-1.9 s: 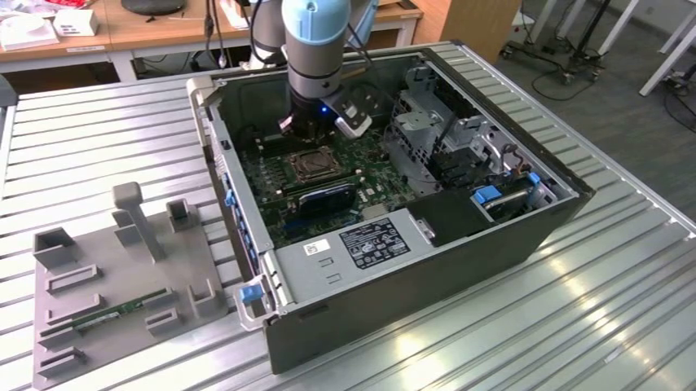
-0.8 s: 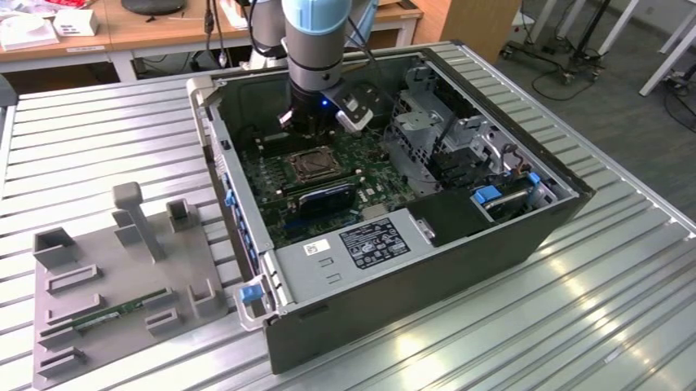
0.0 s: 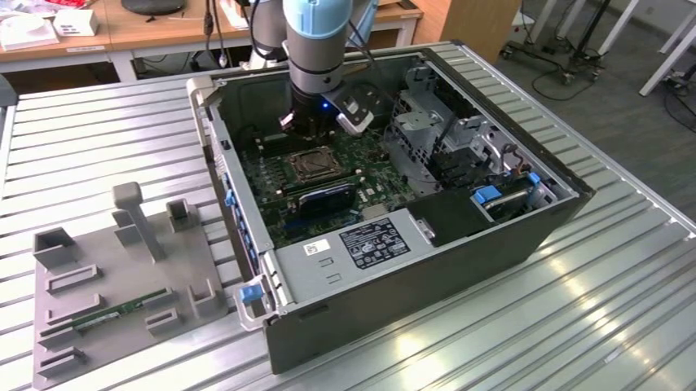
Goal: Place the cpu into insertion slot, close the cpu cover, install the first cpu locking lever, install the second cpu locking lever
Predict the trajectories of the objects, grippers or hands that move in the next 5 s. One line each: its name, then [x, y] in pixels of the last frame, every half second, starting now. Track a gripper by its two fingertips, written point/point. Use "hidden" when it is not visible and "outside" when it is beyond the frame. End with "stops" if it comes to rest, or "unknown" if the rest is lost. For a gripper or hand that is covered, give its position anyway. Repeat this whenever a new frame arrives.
gripper: [315, 144]/[315, 145] [315, 146]/[315, 146] [315, 147]/[315, 147] [315, 146]/[315, 146] [315, 145]/[315, 145] [315, 142]/[315, 142] [315, 141]/[315, 141] [317, 145]/[317, 145] [319, 151]/[318, 151] [319, 158]/[319, 158] [319, 159]/[319, 159]

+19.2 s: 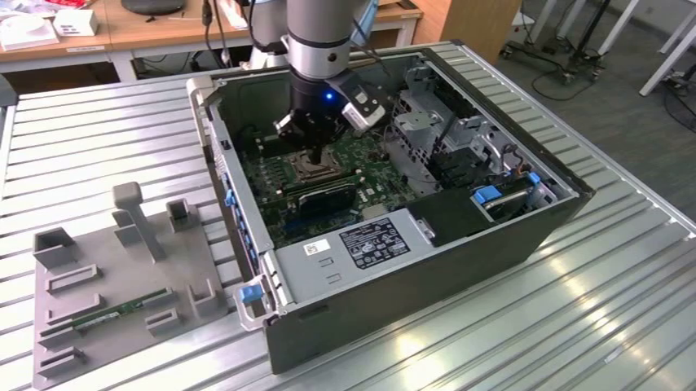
gripper: [316, 164]/[316, 164] [314, 167]/[313, 167] [313, 169]/[312, 170] [312, 172]/[312, 172] [311, 174]/[310, 174] [308, 176]/[308, 176] [307, 178]/[306, 178] stops

